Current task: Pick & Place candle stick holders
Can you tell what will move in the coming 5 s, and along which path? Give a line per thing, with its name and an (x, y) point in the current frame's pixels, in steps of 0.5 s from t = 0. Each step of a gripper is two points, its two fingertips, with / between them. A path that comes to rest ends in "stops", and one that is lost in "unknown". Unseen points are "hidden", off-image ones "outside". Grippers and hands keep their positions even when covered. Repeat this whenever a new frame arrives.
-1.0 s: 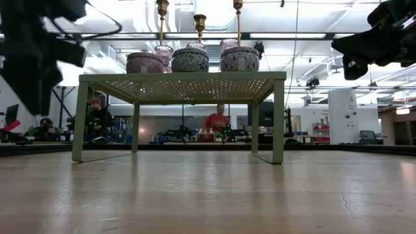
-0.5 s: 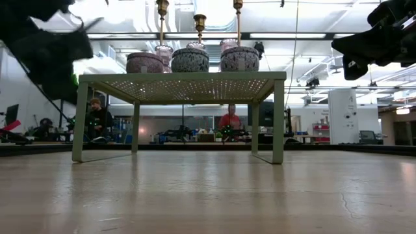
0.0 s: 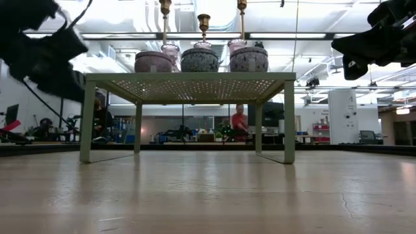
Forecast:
robot's left gripper: (103, 92)/(102, 92) (91, 85)/(90, 84) (90, 47)/(88, 46) (99, 54)/(98, 53) stops

